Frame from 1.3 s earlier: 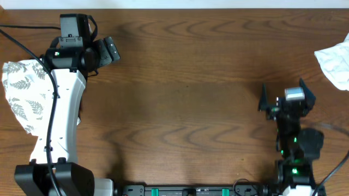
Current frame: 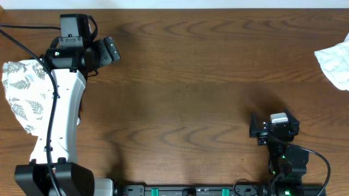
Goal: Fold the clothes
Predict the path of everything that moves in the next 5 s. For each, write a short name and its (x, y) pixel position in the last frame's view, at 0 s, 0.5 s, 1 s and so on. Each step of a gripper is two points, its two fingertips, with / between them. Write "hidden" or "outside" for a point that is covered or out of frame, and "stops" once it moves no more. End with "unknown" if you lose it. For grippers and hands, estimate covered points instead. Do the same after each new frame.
robot's left gripper: (84, 56)/(112, 47) (84, 56)/(112, 47) (80, 60)/(108, 51) (76, 79)/(107, 76) (75, 104)/(106, 99) (63, 110)/(96, 103) (70, 116)/(101, 110) (76, 116)/(106, 111) (78, 117)/(107, 112) (72, 116)/(103, 110) (84, 113)/(114, 111)

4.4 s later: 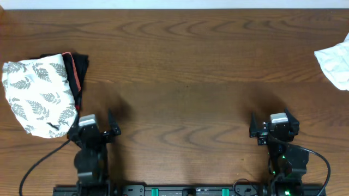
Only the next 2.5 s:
robot's left gripper: (75, 116)/(105, 111) (75, 115)/(106, 110) (88, 112)/(118, 112) stops

